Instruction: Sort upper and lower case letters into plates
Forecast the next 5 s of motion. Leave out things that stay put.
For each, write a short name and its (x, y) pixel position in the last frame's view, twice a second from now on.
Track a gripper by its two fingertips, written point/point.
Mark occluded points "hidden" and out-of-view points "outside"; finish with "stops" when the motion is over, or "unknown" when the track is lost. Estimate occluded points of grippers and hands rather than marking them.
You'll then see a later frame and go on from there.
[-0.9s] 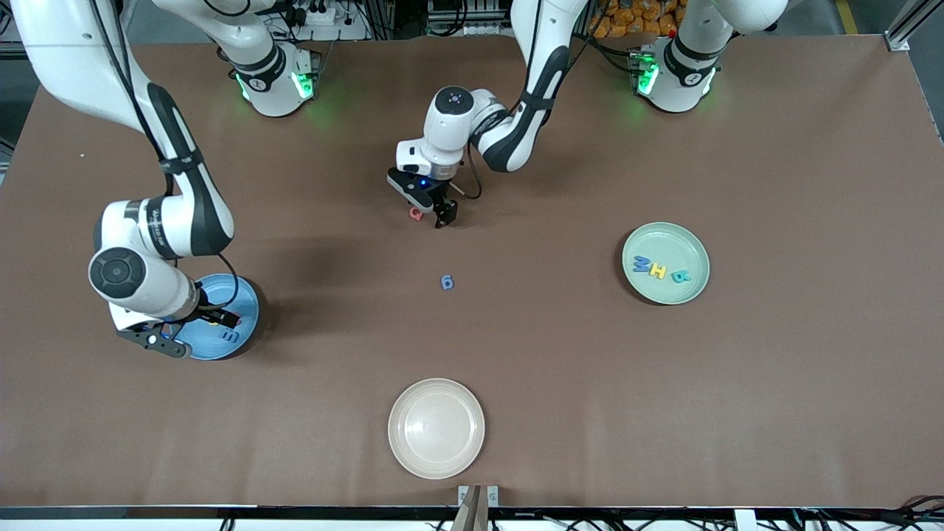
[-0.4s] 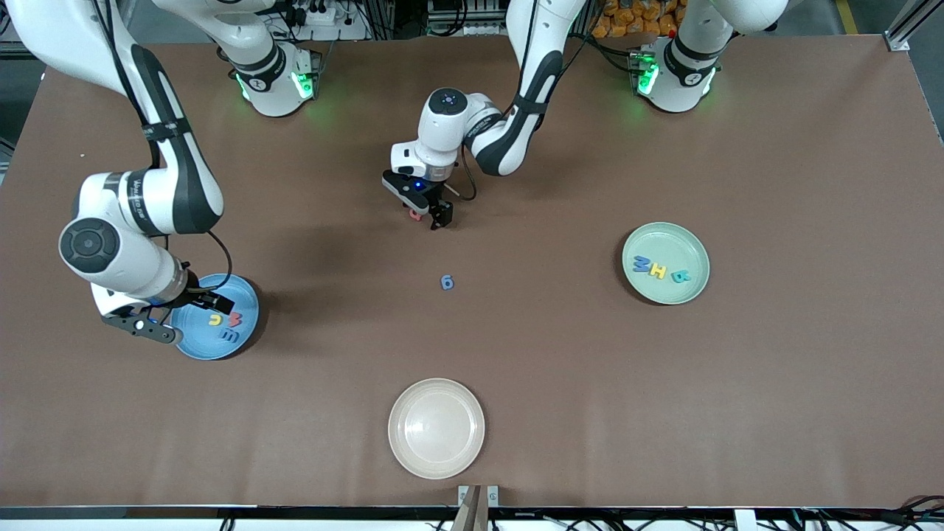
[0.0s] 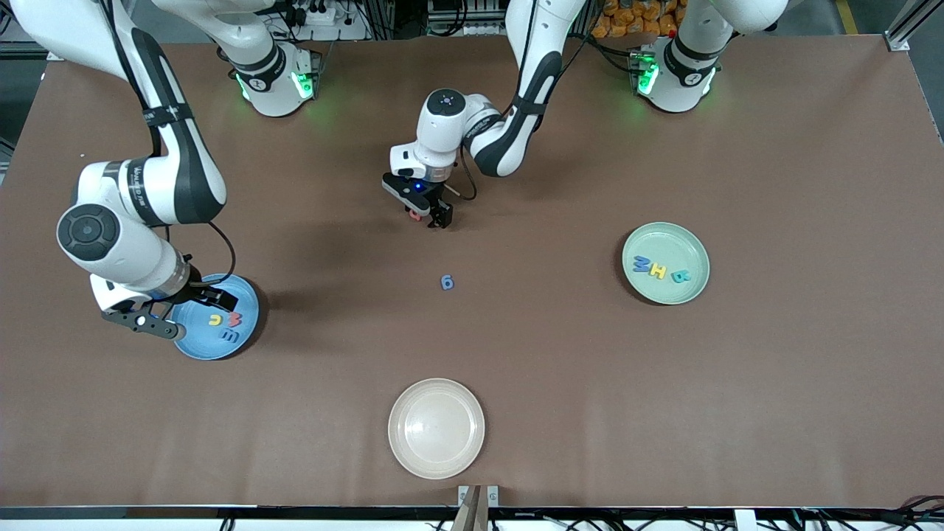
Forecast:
robot's left gripper: (406, 209)/(429, 226) (409, 211)/(426, 223) (410, 213)/(423, 221) (411, 213)/(424, 221) (413, 216)/(427, 223) (430, 226)/(445, 232) (491, 246)/(507, 255) (559, 270)/(575, 281) (623, 267)/(638, 279) (661, 256)/(675, 267) (679, 248)/(693, 259)
robot's right gripper: (187, 294)/(229, 307) (185, 298)/(227, 311) (186, 303)/(230, 314) (187, 299)/(230, 310) (206, 297)/(250, 305) (239, 296)/(283, 299) (285, 293)/(329, 292) (357, 289)/(398, 285) (419, 284)/(457, 276) (434, 286)/(470, 278) (429, 288)/(465, 280)

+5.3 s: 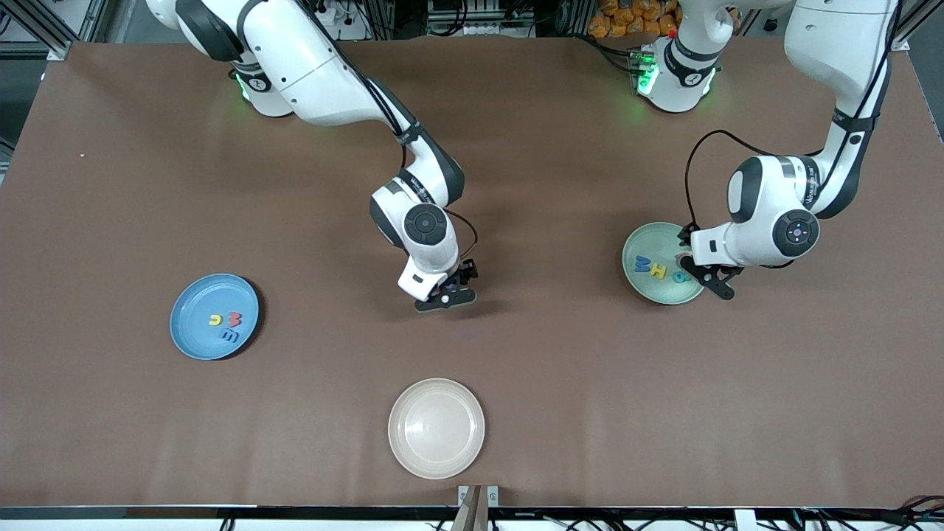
robot's left gripper: (683, 245)/(705, 261) (663, 247)/(697, 268) (669, 252)/(710, 262) (699, 247)/(746, 257) (693, 244)/(738, 254) (730, 239)/(776, 247) (753, 236)/(801, 244) (786, 284)/(840, 280) (828, 265)/(891, 265) (849, 232)/(913, 226) (813, 232)/(873, 228)
robot's right gripper: (428, 287)/(464, 280) (434, 284)/(457, 280) (436, 287)/(447, 285) (364, 327)/(376, 327) (254, 329)/(267, 330) (201, 316)/(222, 318) (183, 319)/(228, 321) (179, 309)/(223, 309) (168, 274)/(214, 274) (124, 248)/(176, 248) (50, 194)/(114, 194)

